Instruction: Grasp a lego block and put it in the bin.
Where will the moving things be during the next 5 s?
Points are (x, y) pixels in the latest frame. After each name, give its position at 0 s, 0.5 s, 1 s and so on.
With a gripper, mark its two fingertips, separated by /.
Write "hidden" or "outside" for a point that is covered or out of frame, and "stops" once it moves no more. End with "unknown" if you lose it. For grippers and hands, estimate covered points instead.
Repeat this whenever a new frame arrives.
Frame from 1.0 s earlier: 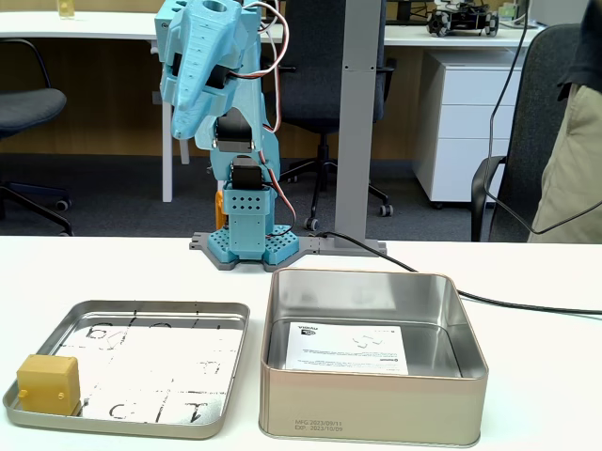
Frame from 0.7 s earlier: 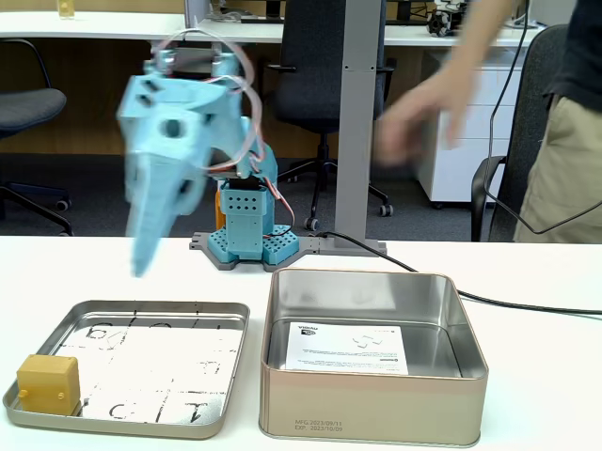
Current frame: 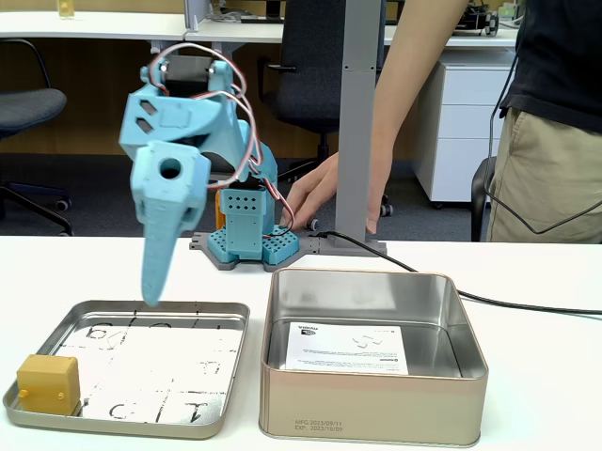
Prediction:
yellow lego block: (48, 384) (48, 384) (48, 384) (48, 384) (49, 384) (50, 383) (51, 383) (55, 379) (56, 377) (59, 331) (140, 279)
gripper: (183, 307)/(184, 308) (107, 297)/(108, 297) (62, 303)/(63, 303) (62, 364)/(99, 352) (47, 396)/(89, 379) (41, 422)/(84, 402) (46, 423)/(79, 407) (57, 428)/(69, 421) (60, 427)/(70, 421) (53, 400)/(63, 396) (159, 290)/(163, 291)

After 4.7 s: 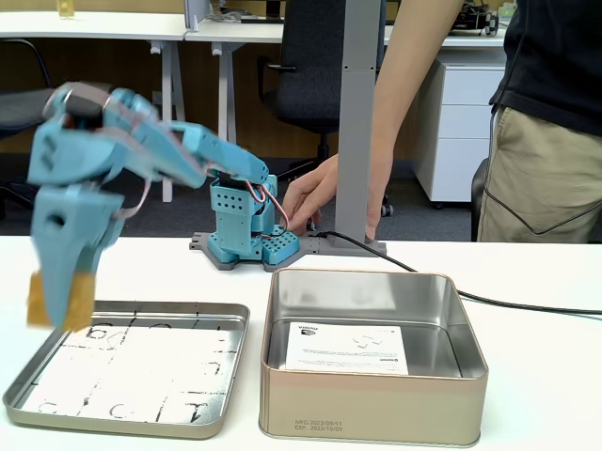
yellow lego block: (61, 300) (193, 265) (302, 243) (320, 268) (339, 293) (355, 347) (364, 384) stops
gripper: (65, 350)/(74, 348) (233, 271)/(234, 273) (381, 273)/(374, 274) (430, 321)/(420, 318) (395, 330)/(386, 326) (385, 323)/(371, 315) (336, 273)/(323, 268) (162, 213)/(163, 215) (129, 241)/(130, 242) (182, 305)/(182, 305) (193, 278)/(193, 279)

